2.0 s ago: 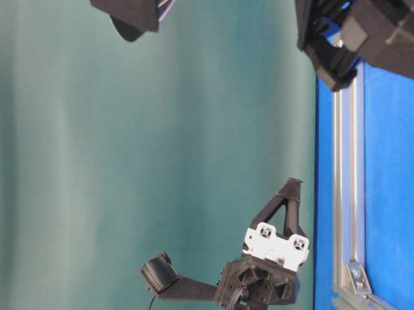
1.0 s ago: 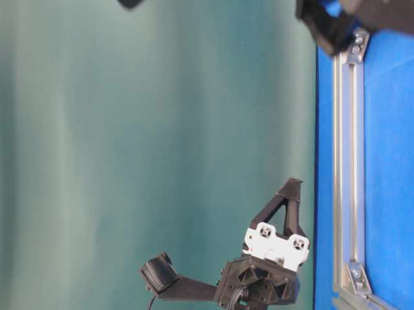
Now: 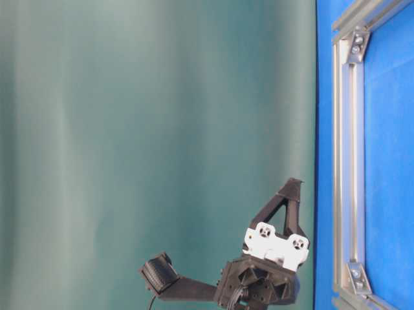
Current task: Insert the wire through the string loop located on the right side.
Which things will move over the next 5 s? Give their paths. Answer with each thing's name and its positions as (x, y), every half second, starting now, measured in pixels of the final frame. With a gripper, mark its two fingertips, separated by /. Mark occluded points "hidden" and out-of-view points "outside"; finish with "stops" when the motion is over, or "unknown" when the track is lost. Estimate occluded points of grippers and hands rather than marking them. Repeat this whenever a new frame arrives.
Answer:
left gripper: (297, 180)/(295, 180) (297, 180)/(295, 180) (297, 180)/(295, 180) (297, 180)/(295, 180) (297, 179)/(295, 179) (297, 179)/(295, 179) (298, 179)/(296, 179) (298, 179)/(296, 179) (300, 177)/(298, 177) (309, 173)/(307, 173) outside

